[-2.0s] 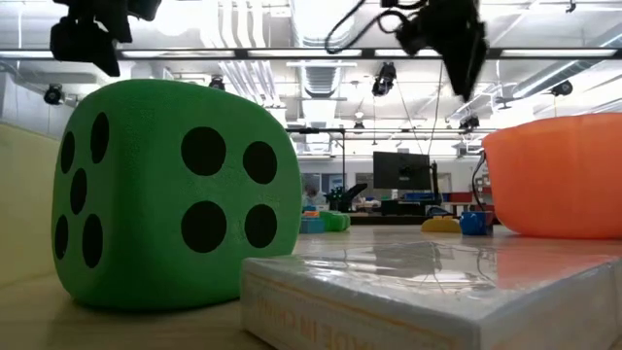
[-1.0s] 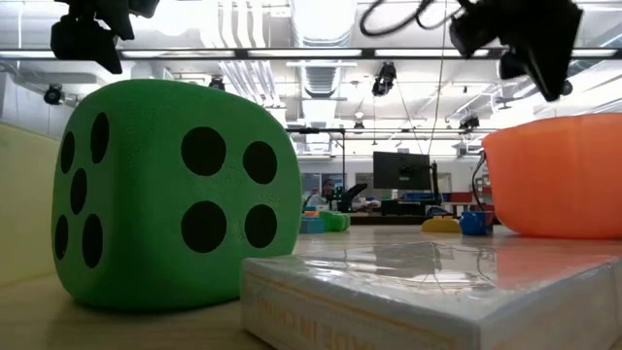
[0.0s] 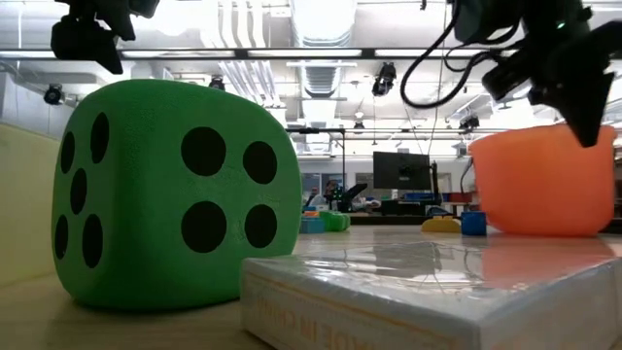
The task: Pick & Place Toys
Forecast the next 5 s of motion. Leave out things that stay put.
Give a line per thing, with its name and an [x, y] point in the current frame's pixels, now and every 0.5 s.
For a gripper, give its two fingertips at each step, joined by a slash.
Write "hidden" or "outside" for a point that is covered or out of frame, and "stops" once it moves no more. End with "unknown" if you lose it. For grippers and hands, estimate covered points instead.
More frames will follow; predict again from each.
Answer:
orange plastic bucket: [542, 180] [516, 181] [502, 185] [493, 187] stops
small blue cube: [473, 224] [473, 224] [473, 224] [473, 224] [473, 224] [473, 224] [473, 224] [473, 224] [473, 224] [467, 214] [433, 166]
robot's right gripper: [596, 154]/[596, 154] [542, 157]/[542, 157] [517, 168]/[517, 168] [503, 172]/[503, 172] [492, 164]/[492, 164] [487, 156]/[486, 157] [498, 201]/[462, 196] [502, 230]/[458, 226] [497, 241]/[463, 238] [485, 243]/[467, 241] [463, 197]/[450, 201]

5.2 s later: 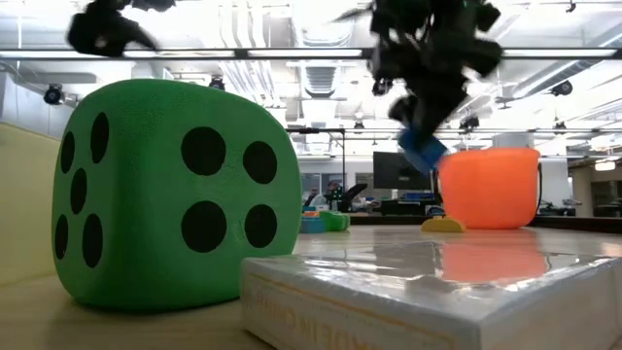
small blue cube: [422, 150] hidden hidden hidden hidden hidden hidden hidden hidden hidden [51, 103]
robot's left gripper: [161, 52]/[179, 15] outside outside outside outside outside outside outside outside [120, 20]/[120, 20] [49, 85]/[49, 85]
robot's right gripper: [416, 159]/[409, 164] outside outside outside outside outside outside outside outside outside/[351, 7] outside/[372, 10]

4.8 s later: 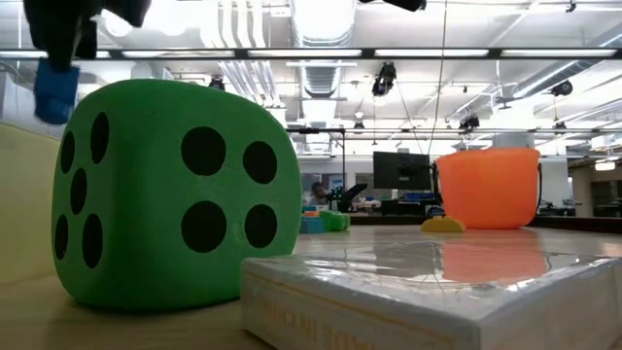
small blue cube: [56, 91] [42, 125] hidden hidden hidden hidden hidden hidden hidden hidden hidden
robot's left gripper: [62, 71]/[62, 71] [48, 113]/[48, 113] [55, 163]/[55, 163] [75, 173]/[75, 173] [65, 186]/[65, 186] [61, 187]/[61, 187] [42, 189]/[47, 183] [45, 162]/[60, 146] [71, 129]/[80, 104] [116, 80]/[124, 33] [133, 55]/outside
robot's right gripper: outside/[363, 7] outside/[377, 10] outside/[376, 10] outside/[376, 10] outside/[375, 10] outside/[375, 10] outside/[374, 10] outside/[373, 9] outside/[400, 19] outside/[389, 36] outside/[398, 53]

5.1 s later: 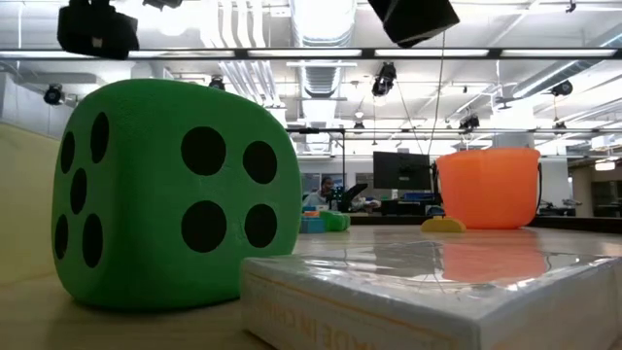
plastic-wrapped card box: [437, 301] [437, 301] [444, 304] [445, 305] [444, 303] [443, 302] [442, 301] [439, 300] [434, 299] [430, 299] [404, 214]
robot's left gripper: [133, 47]/outside [95, 13]/outside [72, 4]/outside [72, 5]/outside [73, 6]/outside stops
robot's right gripper: outside/[393, 58] [481, 197]/[343, 201] outside/[404, 270] outside/[396, 285] [571, 262]/[394, 234] [582, 244]/[403, 224] [608, 247]/[393, 224] [545, 267]/[360, 230] [570, 340]/[384, 274] outside/[409, 305] [548, 252]/[417, 238]

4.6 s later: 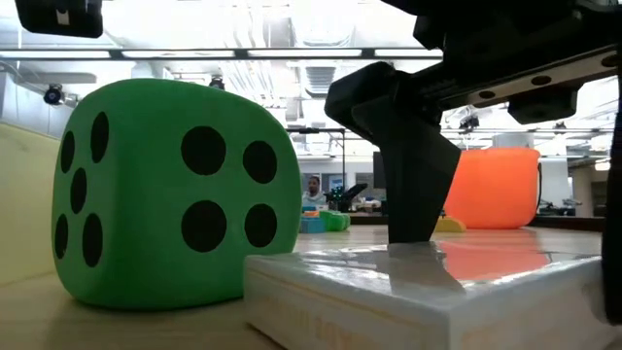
plastic-wrapped card box: [429, 299] [398, 193] [367, 86] [340, 0] [328, 0] [321, 0] [323, 0] [285, 2] [224, 5] hidden hidden
robot's left gripper: [77, 8]/outside outside outside outside outside outside outside outside outside outside outside
robot's right gripper: outside/[410, 305] [534, 196]/[421, 200] outside/[385, 33] [354, 2]/[366, 34] outside/[346, 31] outside/[336, 25] outside/[336, 22] outside/[341, 24] outside/[349, 25] stops

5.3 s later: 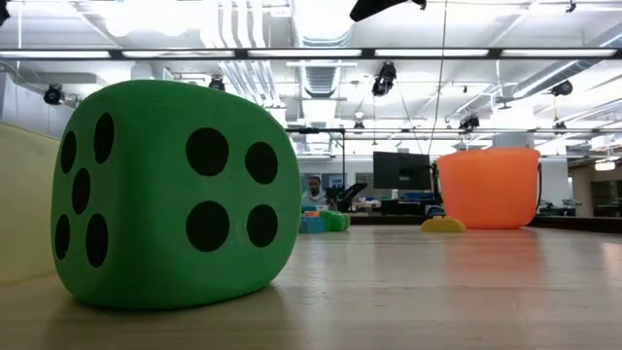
robot's left gripper: outside outside outside outside outside outside outside outside outside [86, 42]/outside [114, 90]/outside
robot's right gripper: outside/[353, 29] outside/[353, 29] outside/[353, 29] outside/[354, 28] outside/[353, 28] outside/[353, 28] outside/[353, 28] outside/[358, 32] outside/[369, 38] outside/[394, 47] outside/[406, 48]

